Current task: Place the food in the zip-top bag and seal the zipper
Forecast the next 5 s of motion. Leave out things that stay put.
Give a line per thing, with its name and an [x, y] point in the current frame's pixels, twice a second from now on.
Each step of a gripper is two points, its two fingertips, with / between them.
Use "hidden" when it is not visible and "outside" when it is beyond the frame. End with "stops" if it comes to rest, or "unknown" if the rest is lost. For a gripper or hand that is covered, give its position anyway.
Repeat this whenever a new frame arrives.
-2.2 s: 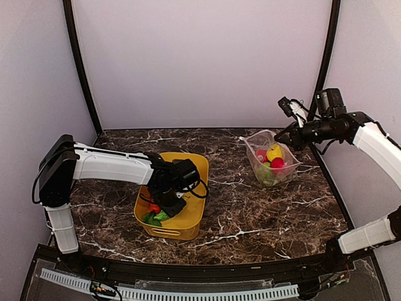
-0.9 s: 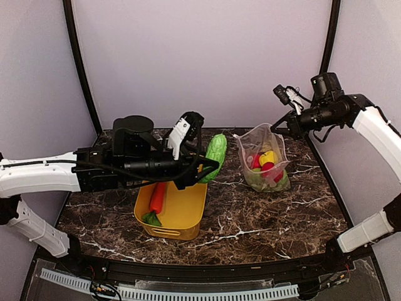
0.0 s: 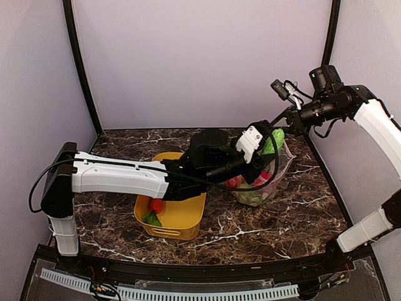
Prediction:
green cucumber: [270, 149] [254, 186] [255, 183] [263, 177] [268, 171] [269, 173] [269, 173] [269, 173] [269, 173] [269, 173] hidden
orange carrot with green leaves: [157, 201] [157, 201] [157, 201] [157, 201] [157, 201] [156, 202] [156, 202] [156, 202] [160, 195] [182, 170] [229, 179]
clear zip-top bag: [261, 172] [261, 171] [261, 163] [266, 158] [270, 156] [269, 159] stops
robot's left gripper: [267, 145]/[276, 156] [259, 141]/[275, 158] [216, 130]/[236, 143] [169, 169]/[190, 180] [151, 186]/[169, 193] [151, 190]/[168, 196] [154, 195]/[167, 200] [152, 199]/[162, 204] [156, 188]/[166, 193] [178, 166]/[188, 170] [241, 179]/[249, 179]
robot's right gripper: [269, 128]/[269, 128] [269, 131]/[269, 131] [273, 122]/[273, 122] [282, 109]/[282, 109] [276, 133]/[277, 132] [274, 136]/[274, 136] stops

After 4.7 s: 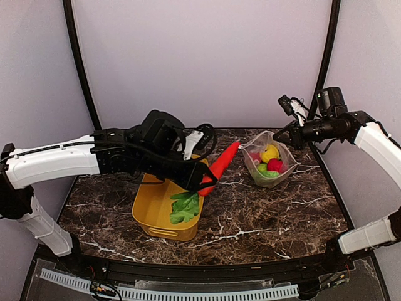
green cucumber: [269, 173] hidden hidden hidden [264, 179] [261, 186] [262, 198] [263, 201] [264, 200] [263, 200] [259, 191]
orange carrot with green leaves: [209, 181] [248, 177] [268, 172] [266, 161] [262, 166] [262, 171] [261, 183] [261, 188] [255, 183] [255, 182] [252, 175]
clear zip-top bag: [269, 159] [269, 158] [269, 158] [268, 160] [267, 161] [267, 166] [266, 176] [261, 183] [259, 181] [259, 180] [256, 175]
robot's left gripper: [207, 178]/[216, 182] [256, 182]/[264, 178] [271, 171]/[274, 160] [267, 161]/[267, 145] [270, 154]/[271, 136] [266, 132]/[275, 125] [244, 170]/[251, 190] [267, 172]/[268, 195] [263, 180]/[262, 198] [264, 173]/[262, 182] [263, 166]/[263, 167]
robot's right gripper: [274, 137]/[274, 137] [275, 133]/[275, 133] [275, 133]/[275, 133] [276, 133]/[276, 133] [276, 133]/[276, 133] [279, 123]/[279, 123] [271, 133]/[272, 133] [268, 138]/[268, 138] [263, 138]/[263, 138] [262, 139]/[262, 139] [266, 127]/[266, 127]

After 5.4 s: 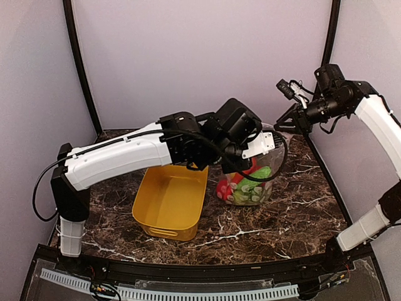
green cucumber: [254, 179] [250, 188] [250, 184] [251, 180] [252, 179] [250, 177] [250, 175] [251, 174] [251, 173] [252, 172] [258, 171]
orange carrot with green leaves: [248, 166] [250, 170] [250, 166] [250, 163] [250, 162] [250, 161] [249, 159] [250, 158] [250, 157] [250, 157] [255, 155]
clear zip-top bag: [251, 168] [252, 175] [252, 172] [251, 169] [251, 168] [249, 167] [248, 163] [248, 161] [248, 161] [248, 160] [253, 158]
robot's left gripper: [245, 151]/[245, 151] [240, 159]/[240, 160] [242, 152]/[242, 153] [243, 151]/[243, 151] [244, 151]/[244, 151] [240, 147]/[241, 149] [182, 136]/[199, 157] [186, 142]/[199, 154] [208, 150]/[215, 159] [217, 151]/[219, 153] [212, 146]/[213, 147]
robot's right gripper: [276, 128]/[278, 123] [289, 145]/[291, 136] [293, 155]/[292, 143] [290, 151]/[291, 139] [288, 147]/[289, 136] [284, 143]/[284, 142] [284, 139]/[284, 139] [283, 137]/[283, 137] [283, 136]/[283, 136] [282, 136]/[282, 136] [286, 129]/[286, 129]

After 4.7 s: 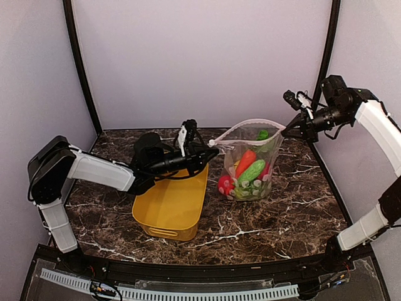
green cucumber: [252, 172] [262, 171] [262, 171] [262, 170] [254, 173] [241, 183] [242, 191] [242, 196] stops
orange carrot with green leaves: [250, 156] [259, 155] [259, 155] [259, 155] [254, 158] [246, 166] [248, 174] [249, 178] [249, 178] [248, 178] [246, 176]
clear zip-top bag: [248, 159] [256, 157] [256, 157] [257, 157] [254, 160] [249, 167] [251, 175] [251, 180] stops
robot's left gripper: [217, 150]/[217, 151] [210, 142]/[210, 143] [218, 150]/[224, 158] [229, 149]/[229, 150] [222, 142]/[222, 143] [231, 151]/[231, 151] [231, 155]/[232, 155] [230, 153]/[230, 153] [230, 153]/[230, 153] [228, 149]/[230, 153] [228, 153]/[228, 153]
robot's right gripper: [283, 134]/[283, 134] [288, 130]/[288, 130] [287, 131]/[287, 131] [287, 132]/[287, 132] [288, 132]/[288, 127] [259, 132]/[258, 125] [237, 145]/[234, 136] [230, 149]/[226, 140] [226, 146]/[225, 142] stops

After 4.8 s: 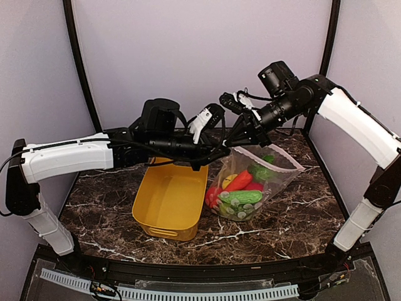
green cucumber: [241, 198] [241, 192] [242, 187] [241, 187] [239, 186] [244, 167] [247, 148] [247, 167] [247, 177] [246, 184] [253, 195]
orange carrot with green leaves: [247, 178] [245, 174] [243, 170] [243, 170] [243, 169] [247, 151] [251, 133] [251, 156] [251, 164] [252, 169] [255, 179]
clear zip-top bag: [250, 181] [246, 177] [243, 174] [242, 174] [241, 174] [245, 155] [249, 136] [248, 154] [248, 163] [248, 170] [253, 181]
robot's left gripper: [229, 152]/[229, 153] [216, 148]/[216, 149] [213, 144]/[213, 145] [209, 143]/[209, 143] [208, 143]/[208, 143] [215, 138]/[215, 138] [221, 112]/[222, 112] [217, 151]/[217, 152] [214, 132]/[214, 133] [211, 141]/[212, 141] [227, 130]/[237, 148]
robot's right gripper: [226, 145]/[226, 143] [230, 144]/[230, 142] [254, 141]/[254, 139] [276, 144]/[276, 143] [284, 145]/[284, 144] [286, 143]/[286, 142] [283, 112]/[284, 111] [284, 154]/[285, 152] [290, 134]/[290, 133] [292, 144]/[293, 142] [297, 151]/[297, 148]

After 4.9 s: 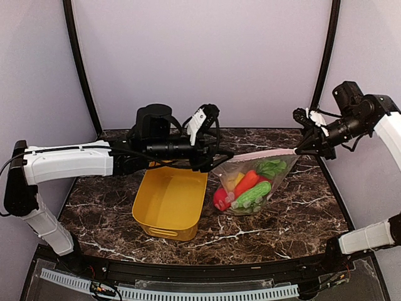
green cucumber: [252, 194] [258, 198] [262, 202] [255, 235] [253, 261] [255, 270] [255, 270] [257, 263] [256, 227] [239, 190] [232, 186]
orange carrot with green leaves: [253, 179] [268, 183] [273, 188] [265, 227] [250, 259] [238, 271] [238, 271] [243, 262] [246, 218] [230, 174] [227, 169]
clear zip-top bag: [252, 181] [261, 185] [264, 189] [261, 225] [258, 251] [258, 258] [258, 258] [260, 251] [262, 218] [249, 182] [242, 179]
robot's left gripper: [222, 138]/[232, 154] [265, 148]/[274, 172] [269, 160]/[276, 185] [278, 147]/[286, 175] [267, 178]/[271, 200] [258, 257]/[249, 287] [230, 286]/outside [231, 277]/[228, 282] [251, 207]/[252, 208] [222, 156]/[222, 156] [218, 148]/[218, 148]
robot's right gripper: [297, 152]/[297, 150] [297, 154]/[296, 152] [300, 161]/[299, 157] [291, 157]/[290, 154] [296, 170]/[295, 168] [298, 192]/[297, 188] [296, 189]/[296, 182] [298, 186]/[297, 179] [298, 169]/[297, 162] [290, 135]/[289, 128] [287, 177]/[282, 164]

